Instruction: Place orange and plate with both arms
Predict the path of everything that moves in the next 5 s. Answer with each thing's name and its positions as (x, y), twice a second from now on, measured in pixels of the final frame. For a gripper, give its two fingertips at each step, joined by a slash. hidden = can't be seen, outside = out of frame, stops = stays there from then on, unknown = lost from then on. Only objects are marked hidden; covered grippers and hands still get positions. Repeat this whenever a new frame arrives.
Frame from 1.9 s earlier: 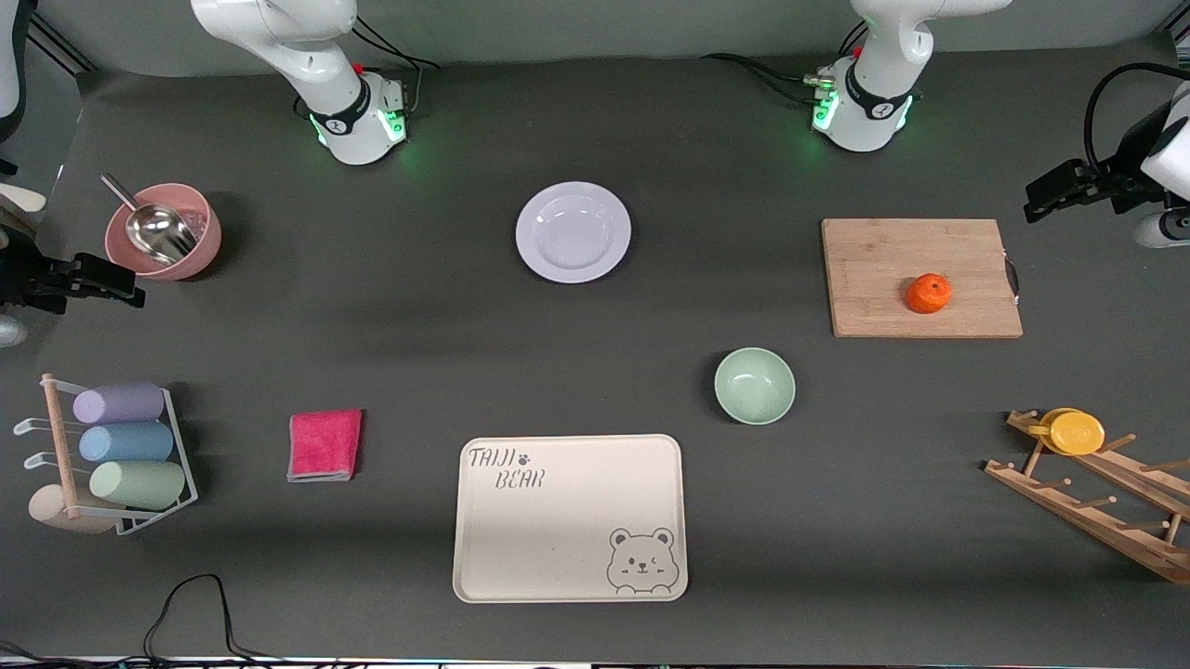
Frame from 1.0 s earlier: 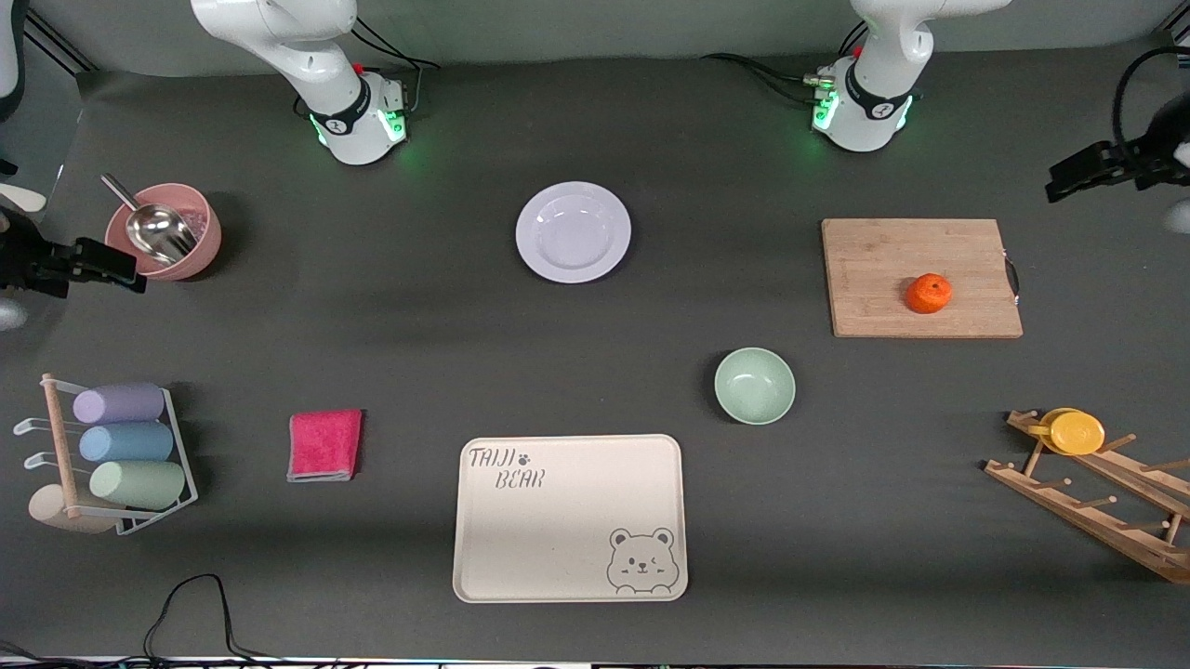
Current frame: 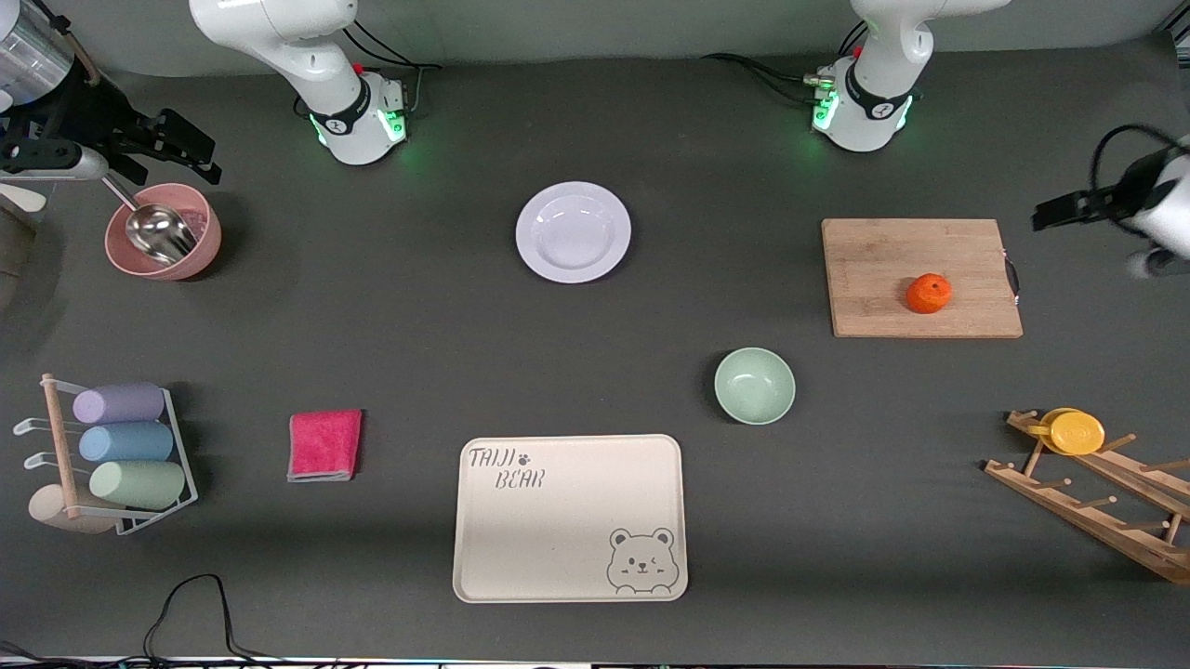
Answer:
orange: (928, 294) (928, 294) (928, 294) (928, 294) (928, 294) (928, 294) (930, 292) (998, 220) (984, 184) (928, 184) hidden
robot's left gripper: (1040, 222)/(1111, 213) (979, 264)/(1040, 258) (942, 283)/(996, 278) (910, 287)/(959, 283) (906, 288)/(954, 284) (905, 292)/(944, 288) (910, 290)/(945, 287) (981, 218)/(1028, 214) (990, 168)/(1044, 165) (794, 188)/(845, 182) (637, 207)/(682, 197)
robot's right gripper: (149, 180)/(217, 179) (194, 186)/(255, 182) (290, 203)/(337, 189) (353, 225)/(385, 203) (409, 249)/(425, 222) (439, 260)/(448, 236) (446, 252)/(448, 231) (452, 248)/(451, 230) (457, 246)/(456, 234) stops

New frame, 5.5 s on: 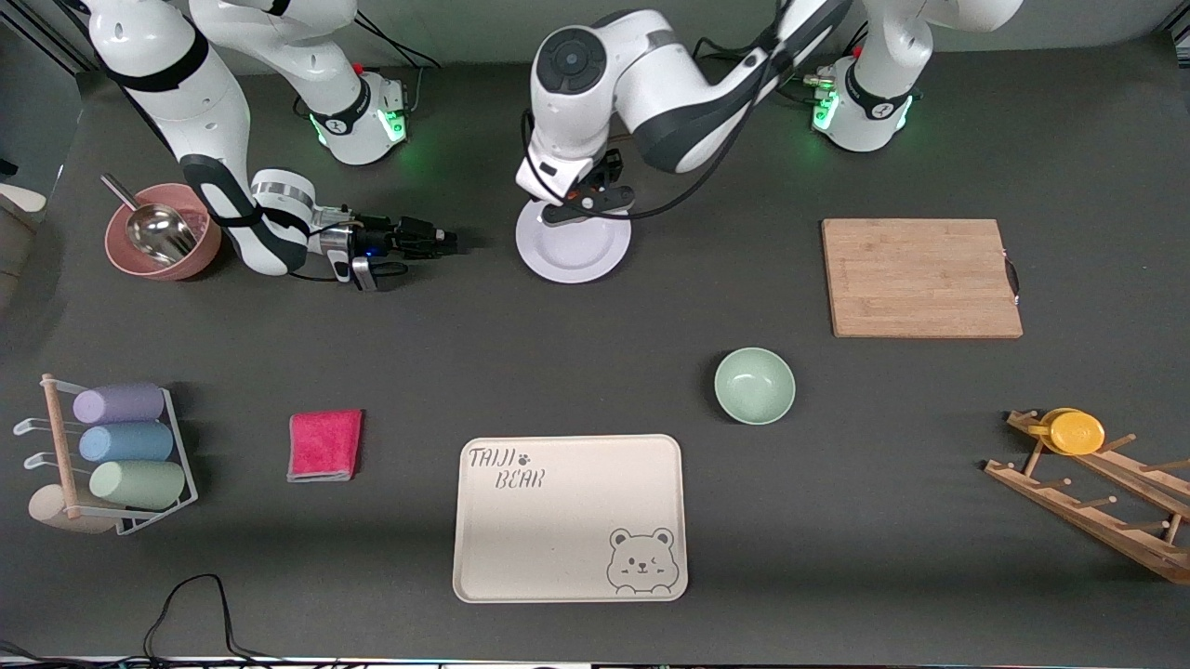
orange: hidden (582, 223) (582, 234) (584, 239) hidden (584, 240) (584, 240) (584, 240) (584, 240) (589, 249) (584, 265)
robot's left gripper: (553, 199)/(592, 189) (549, 214)/(584, 207) (557, 232)/(590, 224) (551, 233)/(595, 222) (559, 242)/(604, 229) (649, 291)/(707, 280) (841, 313)/(911, 304) (978, 290)/(1050, 281) (1005, 270)/(1080, 260) (1009, 259)/(1083, 247) (996, 251)/(1070, 240)
robot's right gripper: (458, 247)/(458, 238) (458, 248)/(458, 239) (458, 249)/(458, 240) (458, 249)/(458, 240) (460, 248)/(461, 239) (481, 251)/(482, 242) (509, 250)/(511, 239) (533, 244)/(535, 234) (534, 241)/(534, 240) (536, 250)/(536, 249) (517, 249)/(517, 248)

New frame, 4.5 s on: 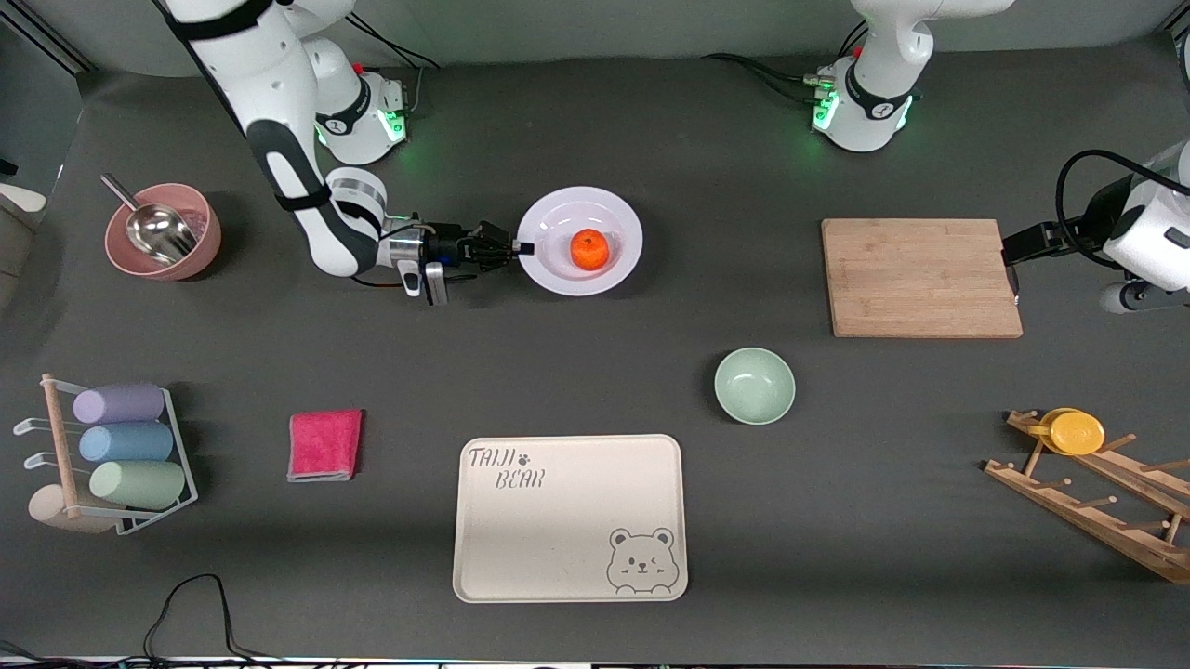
orange: (589, 249) (583, 266) (584, 333) (590, 448) (592, 507) (590, 510) stops
pale lavender plate: (580, 240) (573, 257) (573, 323) (579, 436) (581, 494) (580, 498) stops
robot's left gripper: (1008, 259)/(1082, 247) (995, 251)/(1069, 240) (968, 244)/(1043, 233) (958, 236)/(1033, 223) (959, 230)/(1036, 216) (969, 205)/(1048, 190) (957, 198)/(1035, 182) (951, 197)/(1029, 182) (946, 192)/(1025, 178) stops
robot's right gripper: (535, 250)/(536, 249) (517, 250)/(517, 249) (523, 327)/(523, 326) (528, 448)/(528, 448) (522, 512)/(523, 512) (523, 513)/(523, 513) (528, 508)/(528, 508) (526, 504)/(531, 502) (514, 505)/(522, 501) (434, 506)/(451, 498) (292, 446)/(329, 426)

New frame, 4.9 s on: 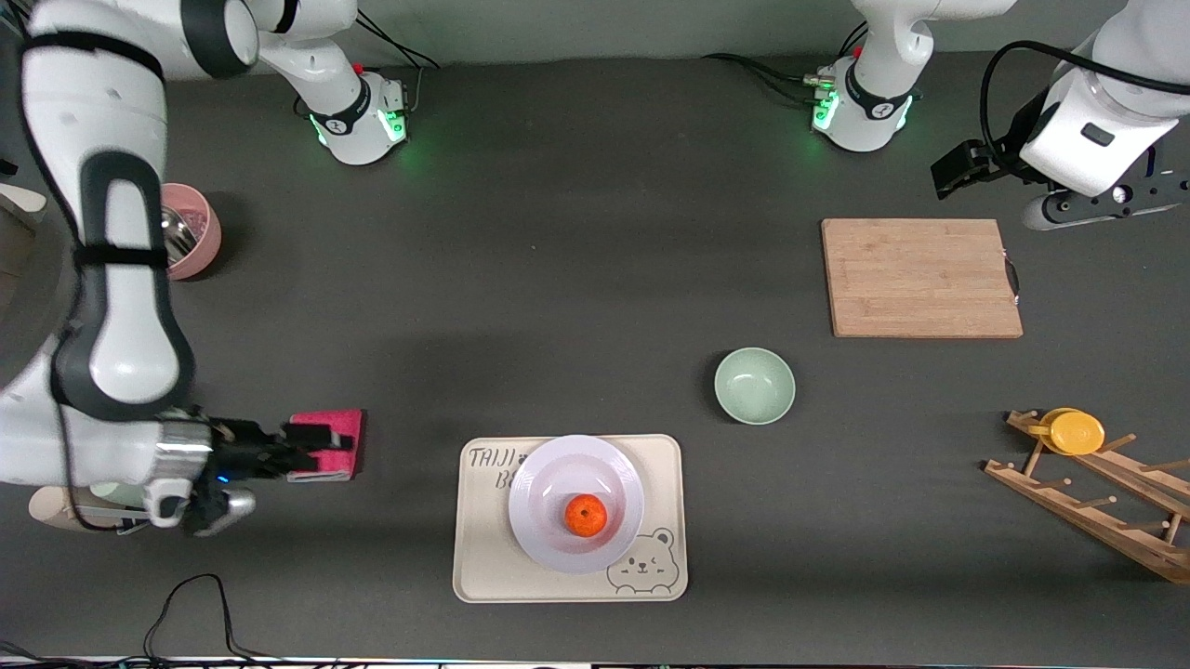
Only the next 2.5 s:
robot's left gripper: (942, 192)/(1021, 177) (900, 206)/(976, 195) (873, 227)/(947, 216) (958, 228)/(1034, 212) (1006, 206)/(1084, 193) (1007, 205)/(1085, 192)
robot's right gripper: (322, 464)/(354, 445) (161, 358)/(221, 343) (82, 311)/(153, 302) stops

